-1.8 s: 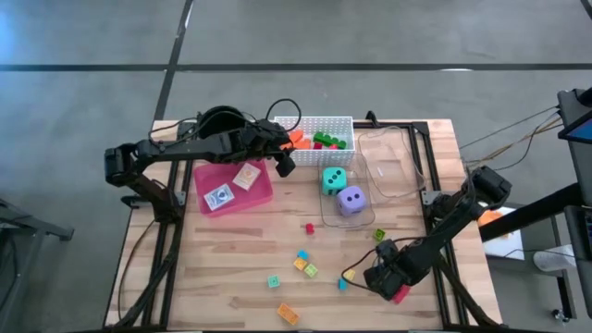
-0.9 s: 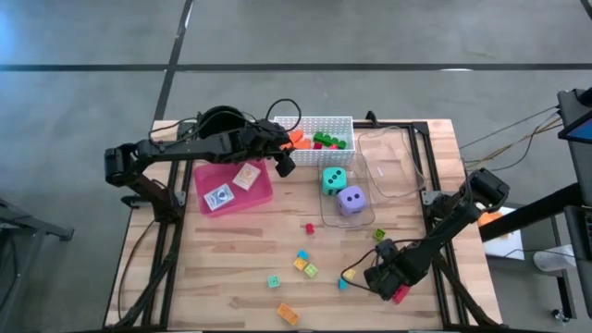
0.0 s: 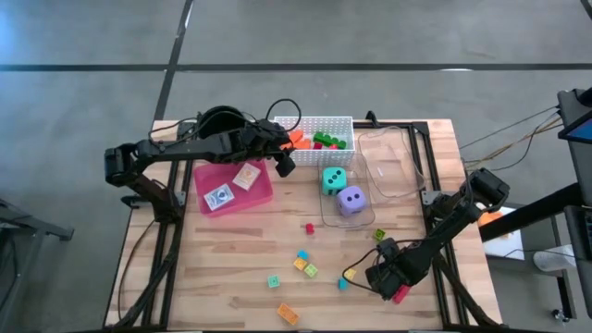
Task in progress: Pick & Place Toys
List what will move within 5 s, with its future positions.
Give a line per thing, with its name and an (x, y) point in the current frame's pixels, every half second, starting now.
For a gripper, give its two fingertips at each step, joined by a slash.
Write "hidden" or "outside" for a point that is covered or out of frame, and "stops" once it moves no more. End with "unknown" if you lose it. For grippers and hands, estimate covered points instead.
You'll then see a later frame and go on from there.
robot's right gripper: (387, 272)/(396, 268) (386, 270)/(396, 266) (386, 271)/(393, 267) (388, 267)/(395, 264) (383, 247)/(391, 244) (364, 193)/(371, 188) (344, 148)/(350, 142) (330, 135)/(337, 127) (335, 146)/(340, 137) (359, 193)/(364, 183) (383, 247)/(382, 234)

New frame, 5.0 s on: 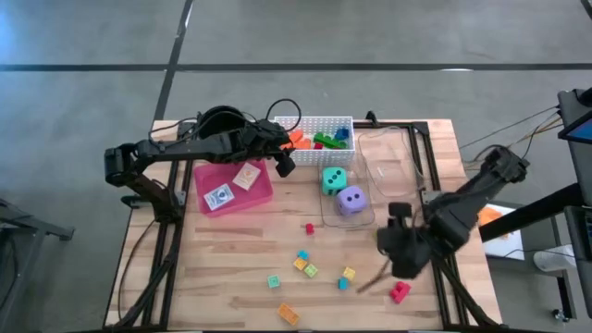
robot's right gripper: (383, 247)/(382, 234) (392, 269)/(388, 256) (379, 284)/(374, 272) (386, 294)/(382, 281) (401, 308)/(393, 288) (405, 306)/(397, 287) (402, 306)/(393, 288) (401, 306)/(392, 288) (398, 305)/(392, 292) (393, 302)/(389, 289) (371, 285)/(369, 272)

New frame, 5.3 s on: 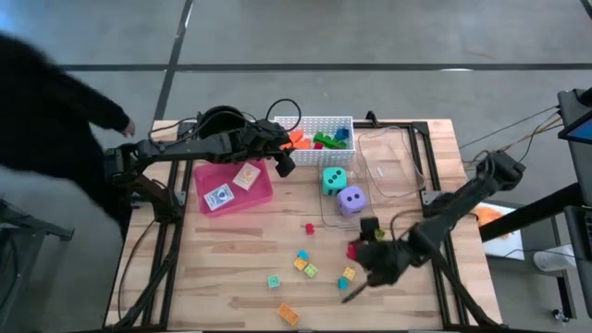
large red toy block: (355, 251) (347, 165) (335, 146) (325, 130) (321, 129) (322, 130) (322, 130) (325, 131) stops
robot's right gripper: (351, 258)/(349, 244) (339, 169)/(344, 157) (326, 136)/(331, 126) (317, 133)/(322, 123) (315, 134)/(319, 125) (315, 135)/(320, 127) (316, 136)/(321, 127) (314, 138)/(322, 126) (320, 140)/(329, 123) (339, 148)/(347, 128) (361, 206)/(364, 184)

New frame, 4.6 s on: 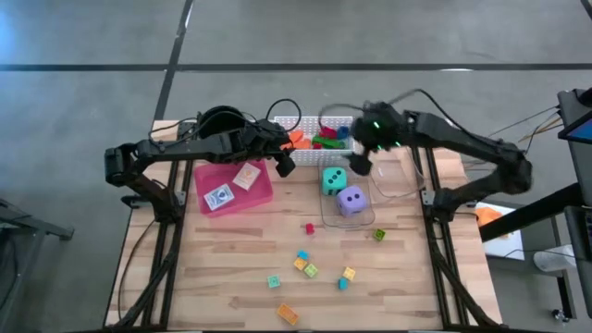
robot's left gripper: (290, 142)/(295, 149) (290, 142)/(295, 149) (296, 150)/(300, 156) (308, 202)/(307, 212) (304, 219)/(303, 229) (299, 235)/(297, 244) (297, 243)/(294, 253) (302, 250)/(299, 260) (306, 253)/(304, 262) stops
robot's right gripper: (343, 157)/(350, 136) (360, 215)/(361, 194) (360, 247)/(354, 224) (355, 250)/(351, 227) (346, 256)/(342, 232) (344, 281)/(337, 256) (358, 294)/(348, 270) (358, 293)/(348, 270) (358, 293)/(349, 270) (358, 283)/(350, 258) (374, 255)/(380, 234)

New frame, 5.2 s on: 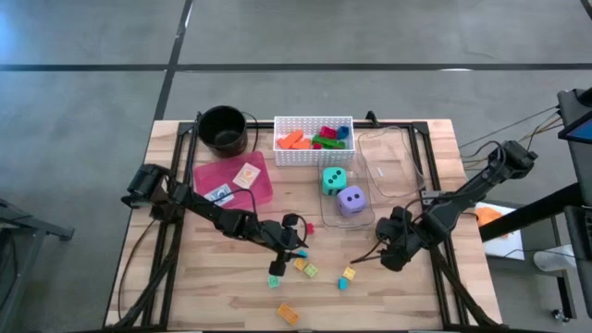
small olive green brick: hidden (379, 235) (379, 235) (379, 235) hidden hidden hidden hidden hidden hidden (387, 183)
robot's right gripper: (377, 252)/(383, 231) (374, 241)/(384, 222) (376, 240)/(387, 222) (377, 239)/(384, 228) (379, 237)/(383, 230) (388, 225)/(392, 216) (401, 181)/(408, 175) (397, 175)/(404, 169) (385, 172)/(393, 165) (370, 178)/(376, 170) (364, 225)/(365, 213)

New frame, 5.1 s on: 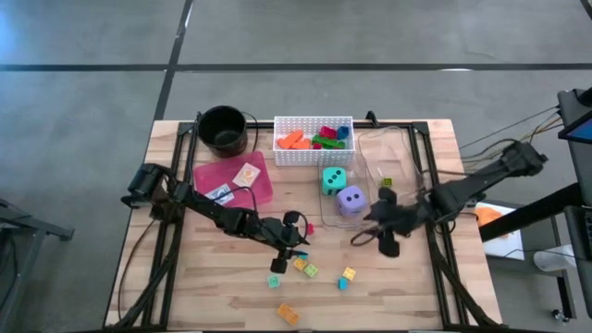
robot's right gripper: (363, 232)/(364, 220) (352, 256)/(353, 244) (352, 271)/(356, 260) (350, 276)/(355, 265) stops

